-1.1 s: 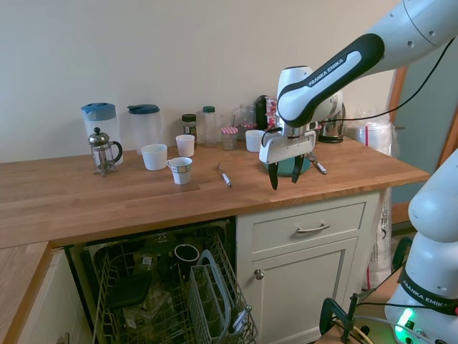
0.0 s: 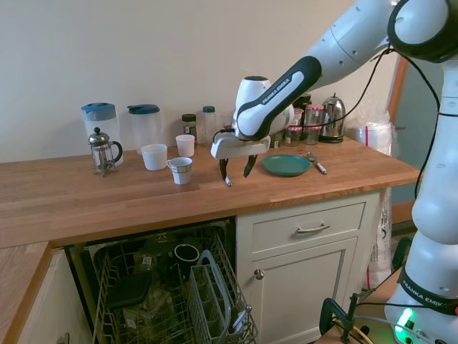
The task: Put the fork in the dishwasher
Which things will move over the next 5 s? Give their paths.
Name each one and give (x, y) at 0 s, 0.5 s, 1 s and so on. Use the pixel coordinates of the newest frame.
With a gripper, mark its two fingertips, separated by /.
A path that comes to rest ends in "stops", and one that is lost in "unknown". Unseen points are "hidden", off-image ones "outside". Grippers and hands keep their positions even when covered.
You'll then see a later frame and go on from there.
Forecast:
fork with white handle: (224, 176) (224, 176) (224, 176) (224, 176) (227, 174) (237, 165) (246, 164) (247, 180) (245, 206) (244, 232) (240, 251)
robot gripper: (224, 180)/(245, 177) (220, 181)/(240, 179) (219, 182)/(238, 180) (222, 181)/(232, 180) (227, 179)/(232, 178) (239, 166)/(244, 164) (250, 158)/(254, 155) (251, 172)/(256, 169) (249, 197)/(254, 194) (247, 222)/(252, 219) (243, 242)/(247, 239)

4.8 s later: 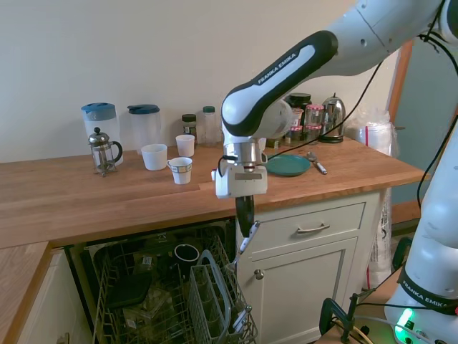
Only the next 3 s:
fork with white handle: (243, 247) (237, 257) (233, 263) (230, 271) (227, 279) (225, 288) (224, 295)
robot gripper: (246, 237)/(250, 234) (238, 249)/(242, 246) (233, 257)/(237, 253) (229, 265)/(234, 261) (226, 272)/(231, 268) (221, 272)/(232, 266) (218, 272)/(233, 264)

